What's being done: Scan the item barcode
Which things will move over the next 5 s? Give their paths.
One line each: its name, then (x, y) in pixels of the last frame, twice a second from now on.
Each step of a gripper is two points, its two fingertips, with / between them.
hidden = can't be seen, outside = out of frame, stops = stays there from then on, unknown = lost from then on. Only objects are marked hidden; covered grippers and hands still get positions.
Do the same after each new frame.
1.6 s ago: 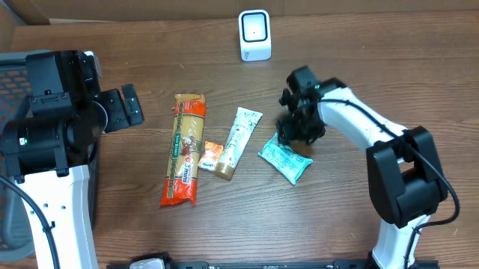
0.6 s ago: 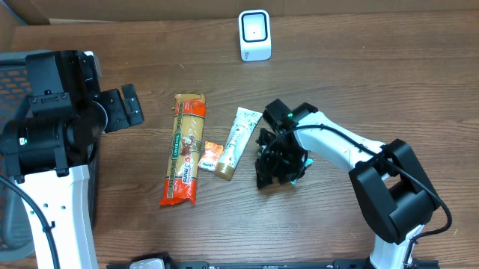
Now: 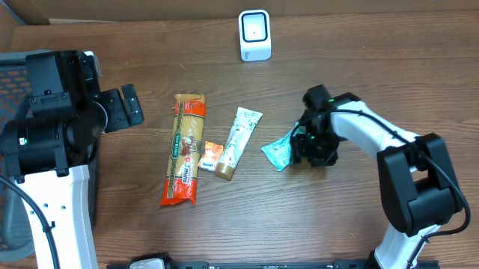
teal wipes packet: (287, 148) (288, 147) (290, 146) (288, 147) (284, 146) (291, 123) (298, 105) (298, 106) hidden (260, 12) (256, 17)
robot's right gripper: (296, 167)/(316, 167) (297, 140)/(322, 133) (296, 141)/(313, 130) (294, 145)/(302, 140) (294, 151)/(295, 150) (304, 113)/(305, 113) (320, 105)/(321, 105) (309, 81)/(310, 81) (282, 9)/(283, 9) (264, 12)/(264, 11) (257, 11)/(257, 10)

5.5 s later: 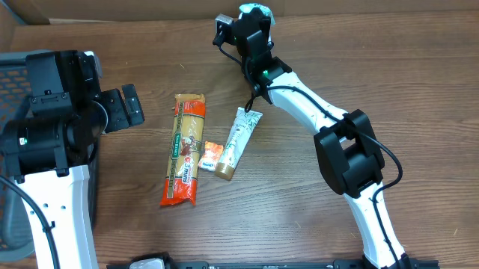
teal wipes packet: (257, 19) hidden (362, 52) (373, 104) (375, 126) stops
robot's right gripper: (259, 13)/(259, 12) (273, 13)/(273, 12) (373, 47)/(373, 47) (389, 110)/(389, 110) (386, 129)/(397, 142) (377, 103)/(399, 123) (294, 99)/(321, 109) (258, 127)/(283, 134) (238, 137)/(259, 142) (237, 137)/(256, 137) (237, 141)/(254, 139)

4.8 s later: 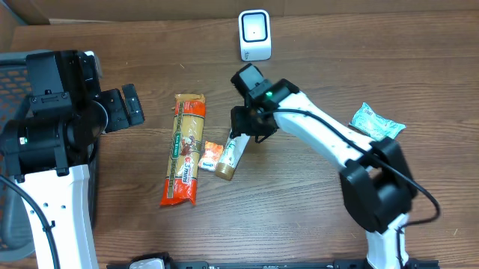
white tube with gold cap: (238, 141) (238, 144) (238, 146) (242, 150) (256, 150) (263, 147) stops
robot's right gripper: (237, 134)/(256, 132) (235, 142)/(249, 140) (242, 148)/(243, 148) (244, 150)/(244, 150) (265, 158)/(278, 157) (283, 153)/(299, 149) (279, 139)/(295, 139) (270, 155)/(281, 155) (270, 154)/(275, 154) (269, 145)/(282, 144) (240, 176)/(255, 170)

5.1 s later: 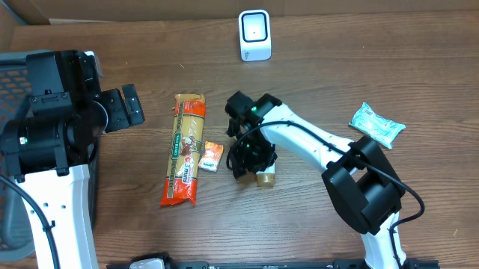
white tube with gold cap: (265, 147) (269, 141) (272, 137) (273, 137) (273, 137) (269, 134) (274, 134) (274, 134) (271, 134) (276, 126) (282, 108)
robot's right gripper: (240, 180)/(256, 173) (280, 167)/(297, 161) (306, 125)/(323, 127) (285, 119)/(297, 123) (263, 138)/(267, 138) (259, 144)/(262, 144) (263, 130)/(276, 129) (279, 133)/(301, 133) (269, 153)/(276, 153) (276, 149)/(277, 149) (281, 131)/(281, 131)

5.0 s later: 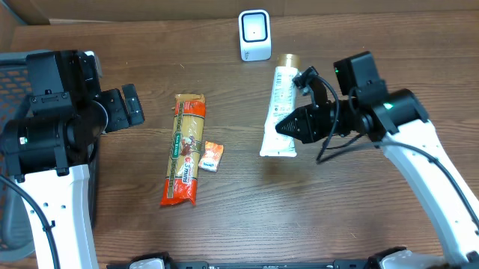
white tube with gold cap: (282, 108) (287, 105) (280, 37) (274, 19) (271, 18) (272, 20) (279, 28) (302, 61) (325, 94) (344, 115) (355, 120)
robot's right gripper: (281, 131)/(281, 131) (285, 129)/(286, 129) (277, 57)/(278, 56) (281, 24)/(282, 23) (287, 28)/(287, 28) (289, 32)/(289, 32) (293, 34)/(293, 34) (292, 39)/(292, 38) (332, 105)/(333, 105) (351, 137)/(352, 137) (354, 136)/(358, 135)

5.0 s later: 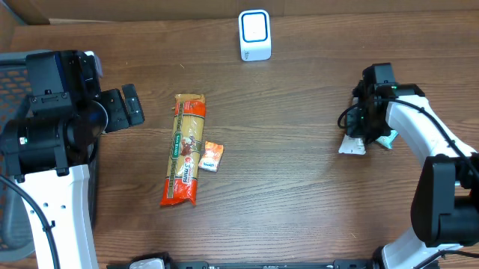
small orange tissue pack: (211, 156) (211, 156) (211, 156) (211, 156) (211, 156) (211, 156) (224, 153) (235, 150) (239, 149) stops
robot's right gripper: (354, 136)/(358, 135) (358, 119)/(396, 123) (302, 78)/(327, 82) (239, 138)/(257, 139) (221, 135)/(238, 129) (210, 150)/(220, 135) (213, 145)/(217, 139) (256, 134)/(271, 131) (248, 144)/(261, 137) (222, 186)/(231, 175) (228, 163)/(238, 151)

